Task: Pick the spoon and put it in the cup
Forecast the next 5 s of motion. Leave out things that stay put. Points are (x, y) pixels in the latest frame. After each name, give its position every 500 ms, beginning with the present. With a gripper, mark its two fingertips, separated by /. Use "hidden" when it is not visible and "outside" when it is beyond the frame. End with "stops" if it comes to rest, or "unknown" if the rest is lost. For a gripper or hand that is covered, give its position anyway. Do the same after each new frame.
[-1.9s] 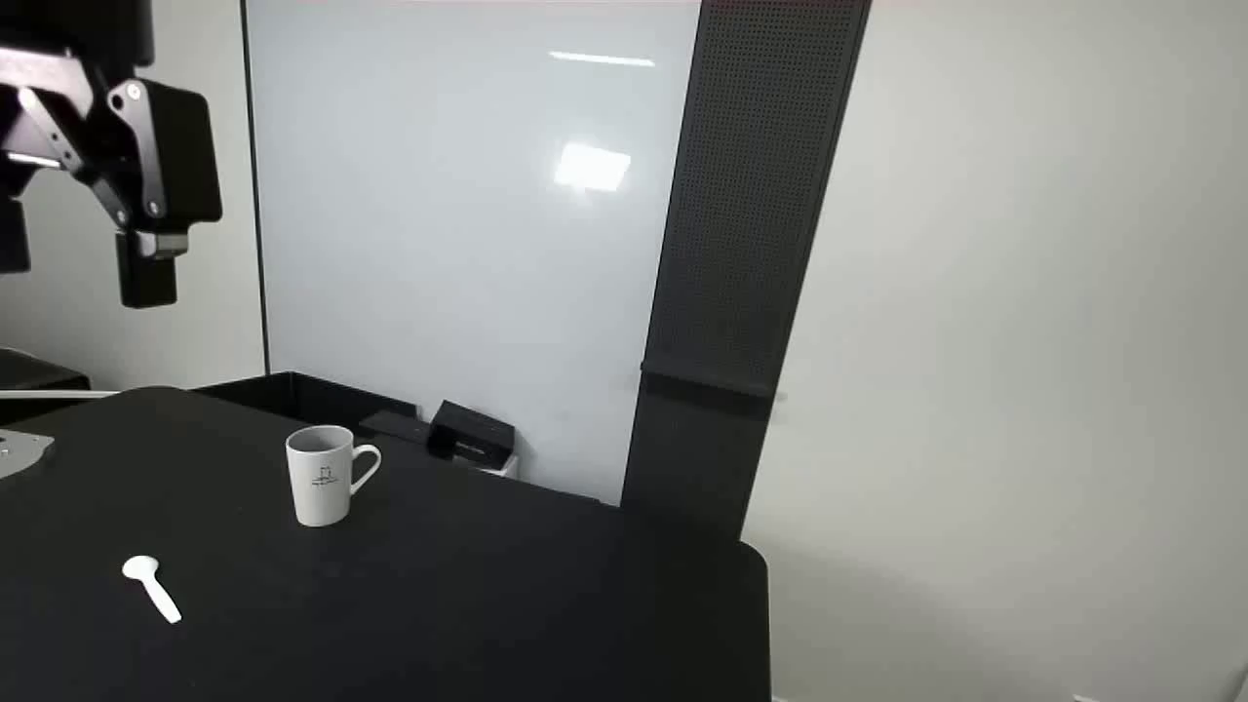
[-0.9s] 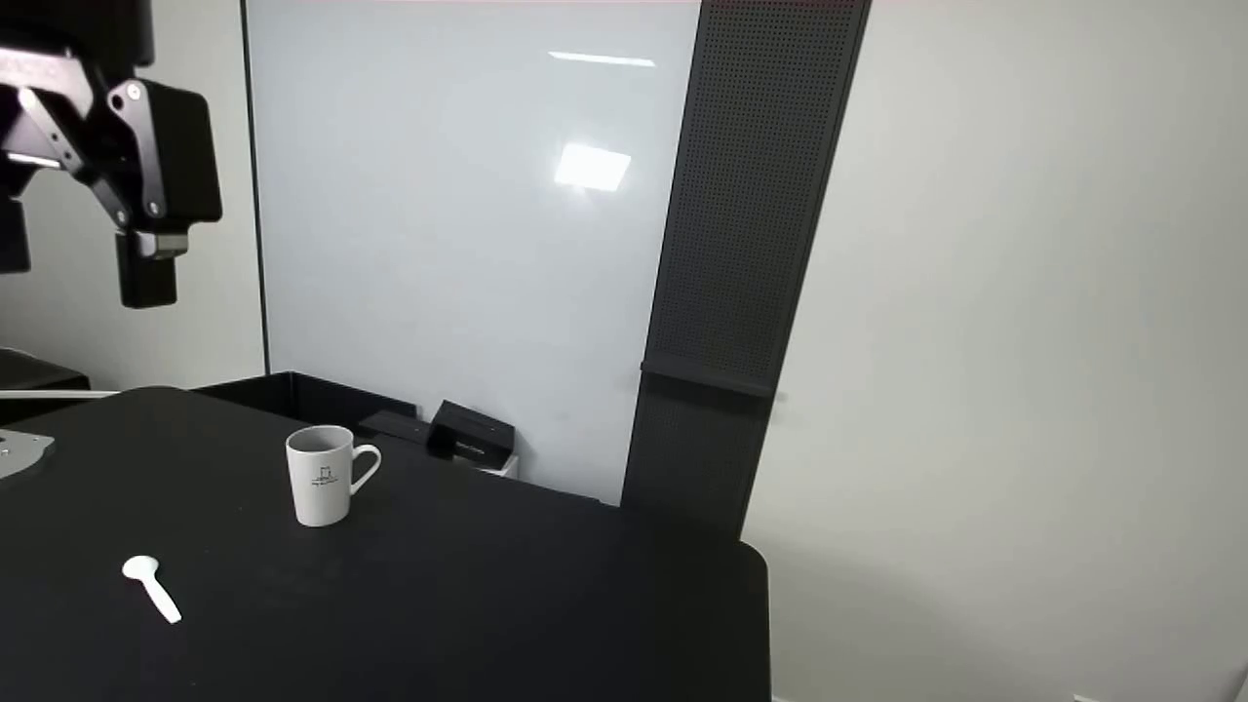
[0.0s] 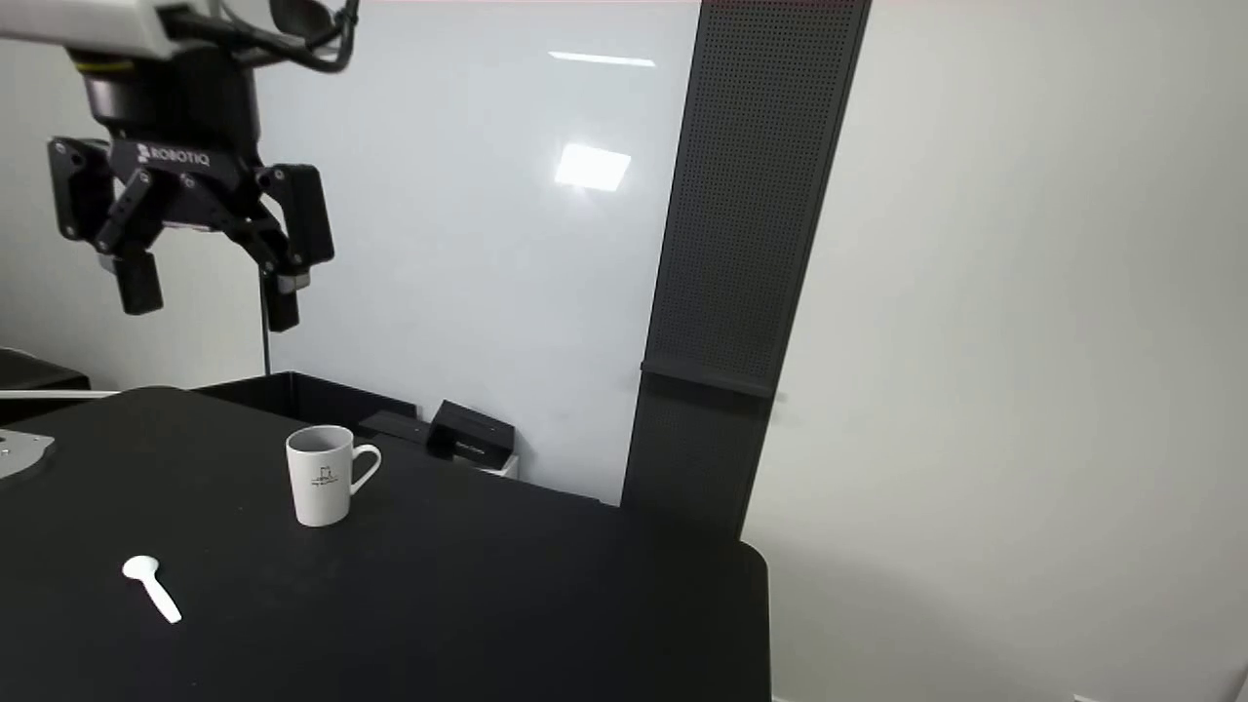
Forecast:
gripper: (277, 328)/(147, 312) (323, 366)/(206, 364) (299, 400)/(193, 411) (243, 403)/(145, 423) (218, 405)/(120, 428) (218, 405)/(120, 428) (220, 411)/(127, 440) (211, 436)/(122, 472) (201, 469)/(109, 506) (206, 474)/(119, 511) (204, 494)/(118, 530)

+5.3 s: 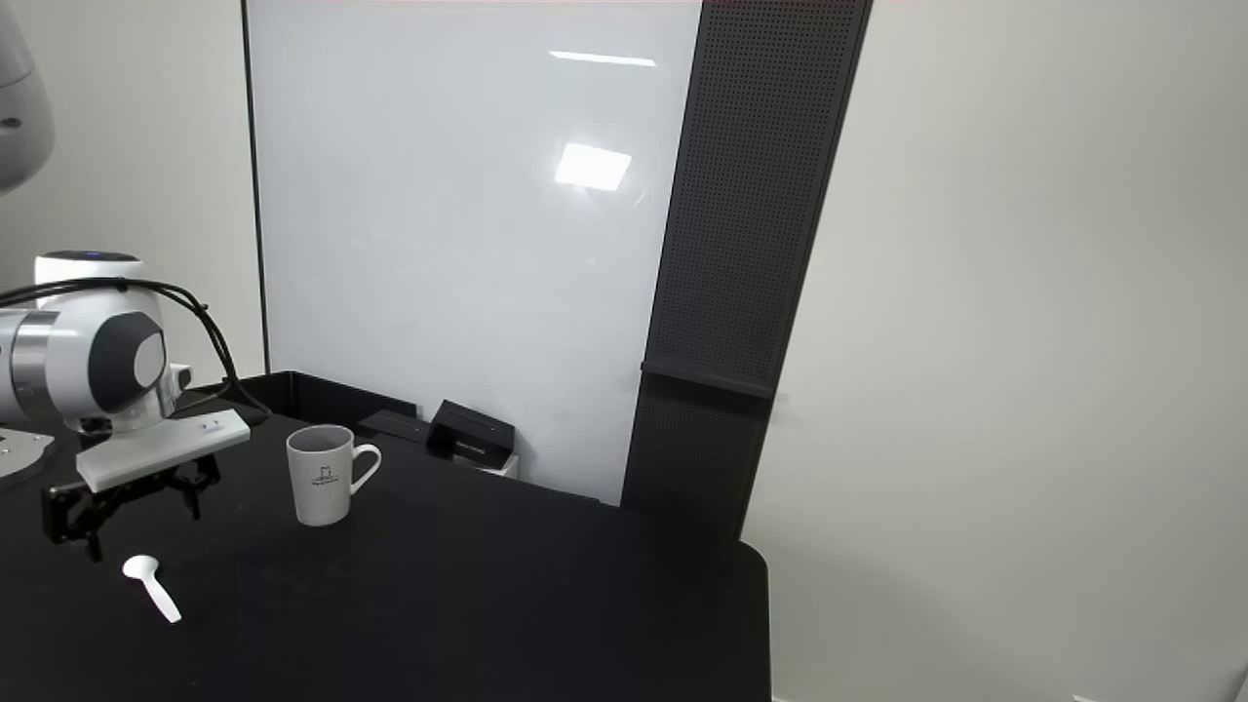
white plastic spoon: (150, 585) (150, 585) (150, 585) (150, 585) (156, 581) (193, 507) (231, 433) (268, 381) (307, 371) (316, 379) (316, 381)
gripper: (189, 517)/(100, 555) (179, 546)/(87, 585) (179, 557)/(88, 595) (165, 567)/(119, 587) (160, 569)/(133, 581) (196, 518)/(170, 528) (233, 422)/(210, 430) (279, 361)/(257, 368) (320, 343)/(299, 347) (329, 356)/(308, 358) (327, 359)/(306, 361)

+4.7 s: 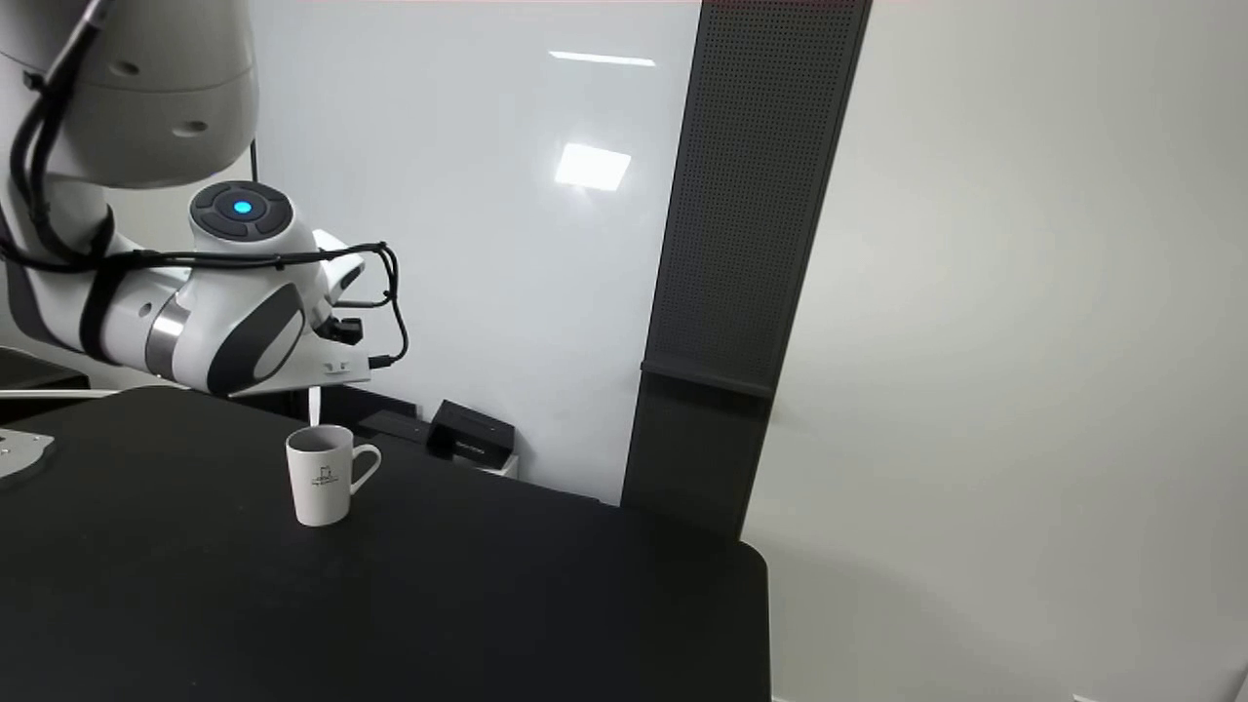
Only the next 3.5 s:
white plastic spoon: (316, 384) (316, 381) (316, 389) (320, 409) (325, 426) (329, 443) (330, 454) (330, 463)
gripper: (327, 360)/(306, 362) (327, 356)/(306, 358) (328, 363)/(308, 364) (333, 384)/(313, 384) (340, 404)/(319, 405) (359, 398)/(307, 399) (366, 385)/(300, 387) (329, 362)/(250, 365)

